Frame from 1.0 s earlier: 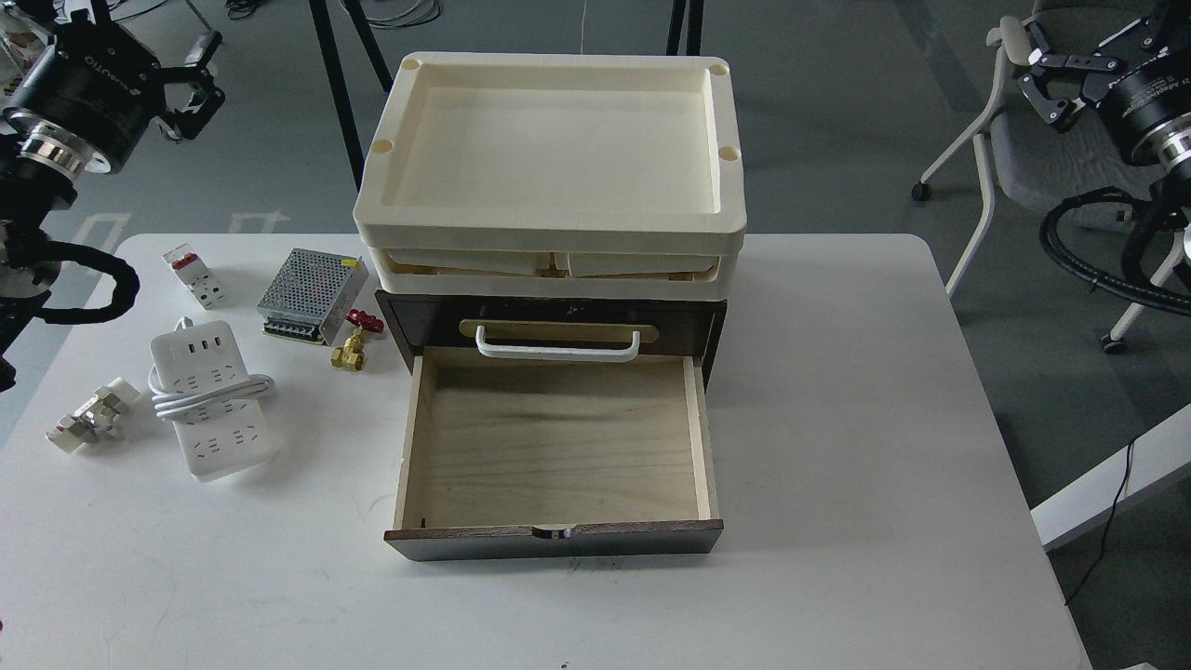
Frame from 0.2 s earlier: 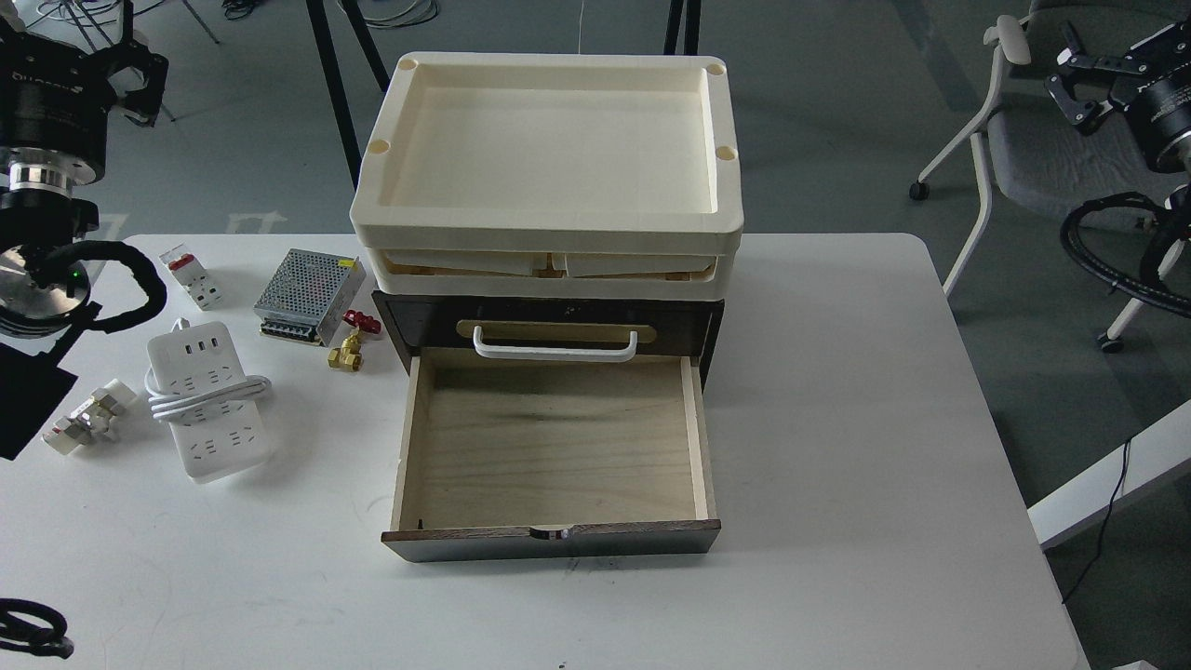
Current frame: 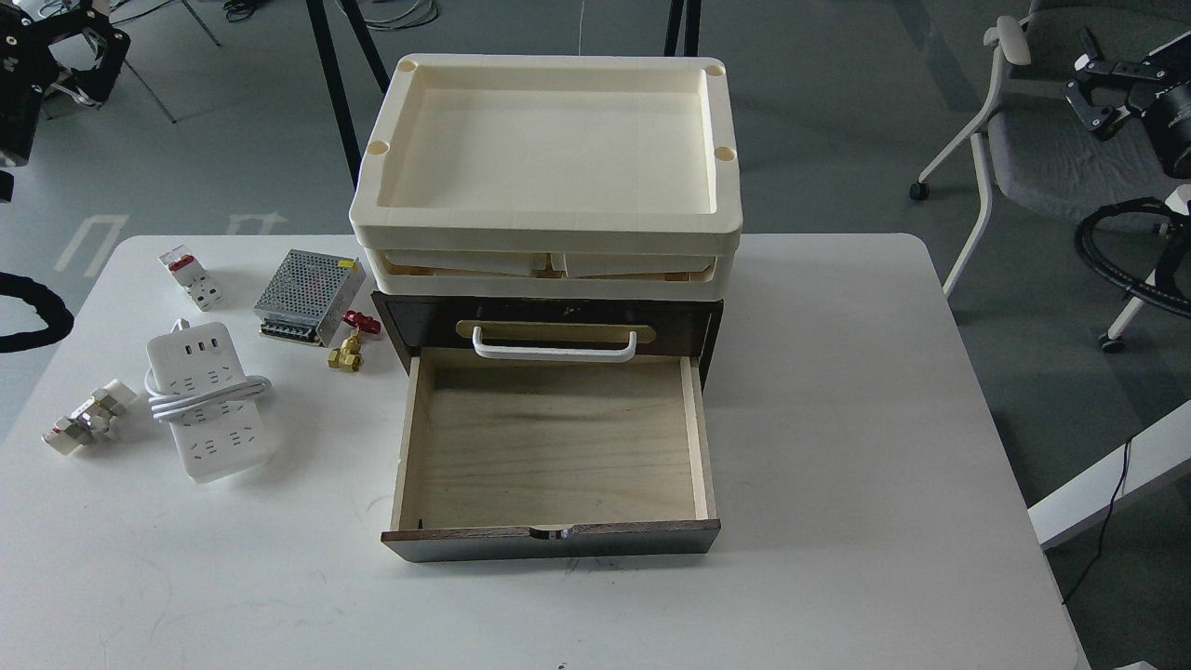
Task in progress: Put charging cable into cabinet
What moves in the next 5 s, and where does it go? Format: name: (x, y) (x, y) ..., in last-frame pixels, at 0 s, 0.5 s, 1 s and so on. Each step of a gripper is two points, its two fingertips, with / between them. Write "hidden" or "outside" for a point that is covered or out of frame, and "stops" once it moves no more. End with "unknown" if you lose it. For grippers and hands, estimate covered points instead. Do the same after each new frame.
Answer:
white power strip with cable: (210, 398) (210, 398) (210, 398) (210, 398) (210, 398) (210, 398) (210, 398) (209, 412) (174, 361) (178, 394) (406, 415)
robot's left gripper: outside (311, 239)/(279, 251) (296, 377)/(239, 339) (284, 396)/(226, 364) (265, 404)/(205, 374) (253, 408)/(202, 382) (242, 401)/(207, 382) (226, 392)/(226, 392) (185, 329)/(185, 329) (152, 339)/(152, 339) (372, 359)/(372, 359)
robot's right gripper: outside/(1091, 25) outside/(1094, 52) outside/(1092, 78) outside/(1107, 98) outside/(1106, 104) outside/(1105, 109) outside/(1103, 112) outside/(1107, 114) outside/(1113, 120) outside/(1113, 123) outside/(1120, 136)

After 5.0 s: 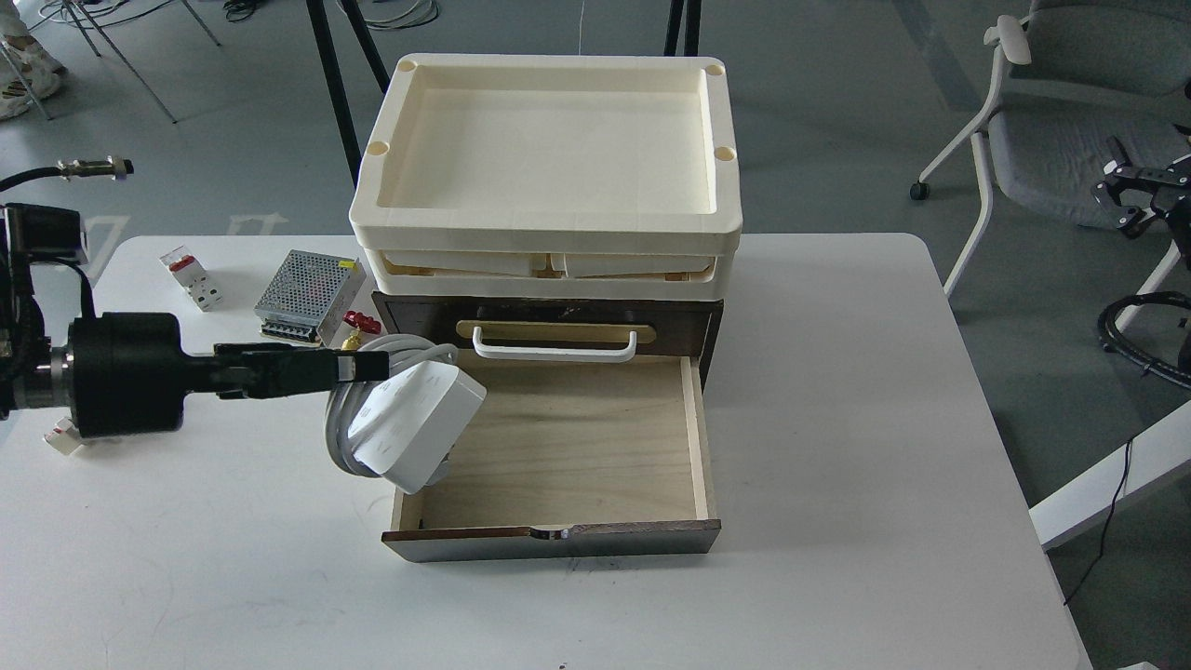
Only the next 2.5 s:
white power strip with cable: (406, 415) (523, 398) (491, 430) (516, 430) (526, 447) (556, 450)
robot's left gripper: (372, 359)/(372, 359) (494, 353)/(494, 353) (470, 388)/(470, 388) (493, 390)/(493, 390) (511, 395)/(498, 415) (490, 378)/(475, 415)
robot's right gripper: outside/(1120, 136) outside/(1130, 145) outside/(1129, 151) outside/(1129, 156) outside/(1132, 164) outside/(1132, 166)

